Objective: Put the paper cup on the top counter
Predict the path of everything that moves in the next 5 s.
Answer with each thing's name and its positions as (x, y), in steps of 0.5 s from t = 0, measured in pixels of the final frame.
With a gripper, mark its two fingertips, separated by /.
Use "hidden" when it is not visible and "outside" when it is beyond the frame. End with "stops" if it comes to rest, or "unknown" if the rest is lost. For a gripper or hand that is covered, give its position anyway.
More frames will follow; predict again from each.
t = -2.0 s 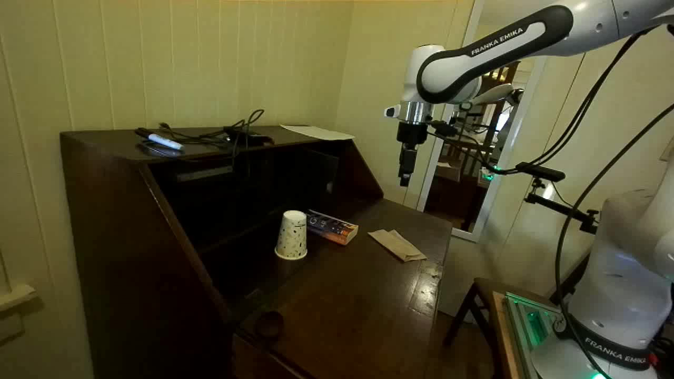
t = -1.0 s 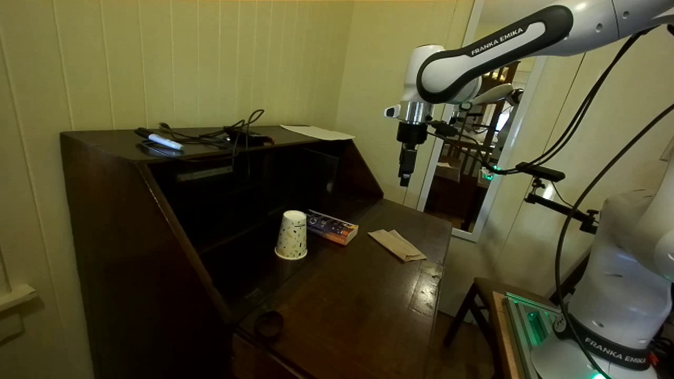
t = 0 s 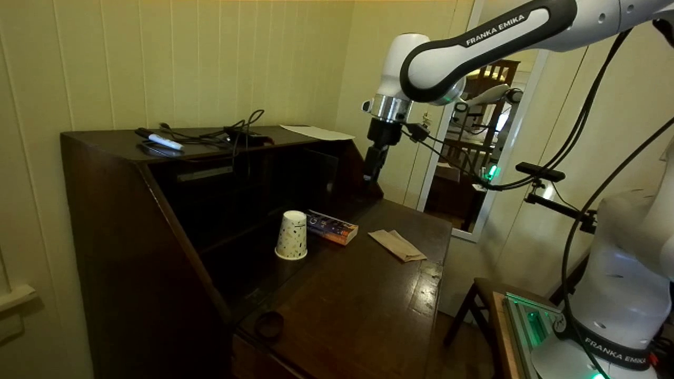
speckled white paper cup: (292, 236) (292, 236) (292, 236) (292, 236) (292, 236) (290, 234) (288, 205) (307, 145) (319, 103) (333, 101) (326, 84)
gripper: (374, 180)/(366, 188) (339, 191)/(326, 201) (318, 200)/(305, 213) (305, 204)/(292, 217) (304, 212)/(291, 225) (300, 216)/(291, 225) (298, 189)/(291, 196) (323, 128)/(317, 129) (337, 92)/(327, 91) (351, 92)/(339, 92) (346, 80)/(334, 80)

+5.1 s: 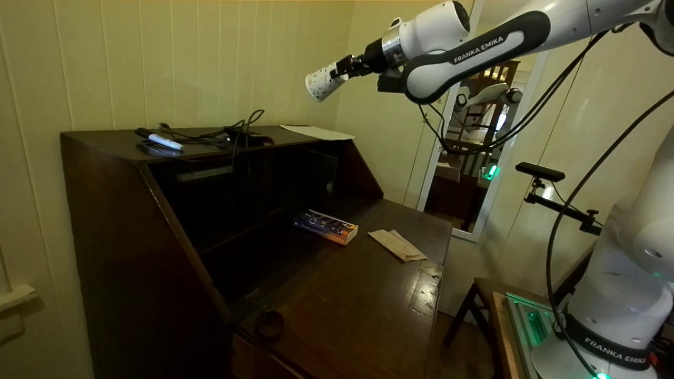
speckled white paper cup: (325, 81) (282, 78) (270, 86) (250, 99) (229, 112) (208, 125) (206, 131) (200, 131) stops
gripper: (344, 76)/(332, 75) (303, 73)/(291, 72) (290, 82)/(278, 82) (265, 92)/(252, 92) (233, 110)/(219, 113) (227, 118)/(210, 123) (229, 112)/(208, 118) (232, 78)/(214, 79) (264, 75)/(249, 77) (261, 83)/(240, 83) (228, 100)/(202, 101)

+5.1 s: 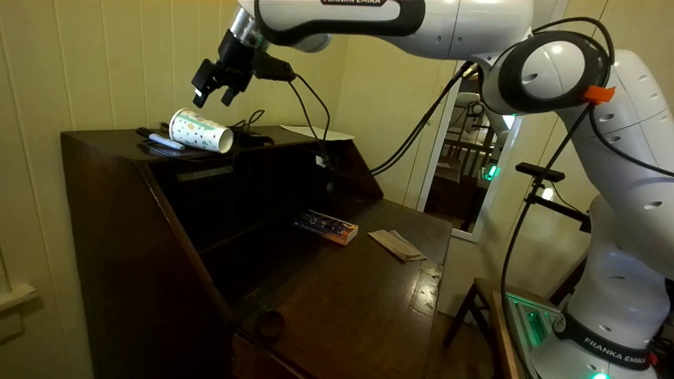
speckled white paper cup: (200, 131) (200, 131) (199, 132) (197, 130) (199, 104) (195, 73) (196, 55) (208, 46) (207, 45) (195, 36) (199, 36)
gripper: (226, 103)/(200, 104) (212, 114)/(187, 118) (201, 119)/(176, 123) (197, 123)/(177, 127) (197, 98)/(190, 100) (194, 61)/(193, 61) (182, 32)/(180, 31) (215, 29)/(213, 28) (215, 32)/(214, 31) outside (212, 18)/(210, 17)

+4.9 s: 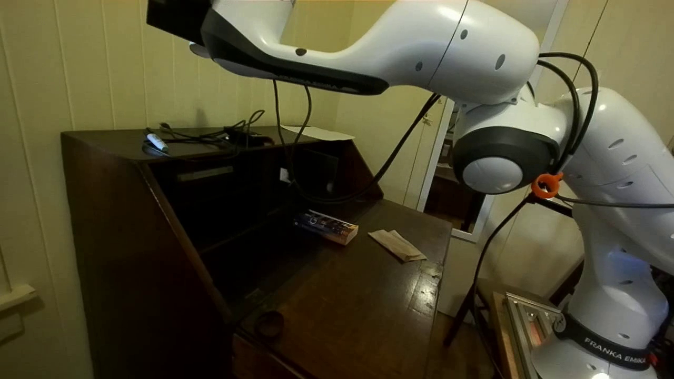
speckled white paper cup: (199, 36) hidden hidden hidden hidden hidden hidden (116, 107) (117, 116) (119, 117) (144, 119)
gripper: (209, 6)/(206, 5) (198, 47)/(196, 46) (198, 51)/(195, 50) (184, 51)/(182, 51) (182, 63)/(180, 63) (164, 48)/(162, 48) (134, 63)/(131, 62) (118, 82)/(115, 81) (117, 96)/(113, 95) (117, 97)/(114, 96) (143, 100)/(140, 99)

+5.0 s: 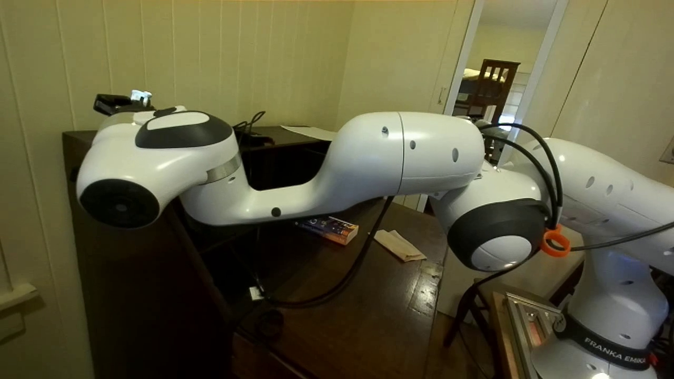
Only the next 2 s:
gripper: (143, 100)/(140, 99) (154, 105)/(131, 96) (155, 103)/(102, 87) (135, 50)/(64, 30) outside

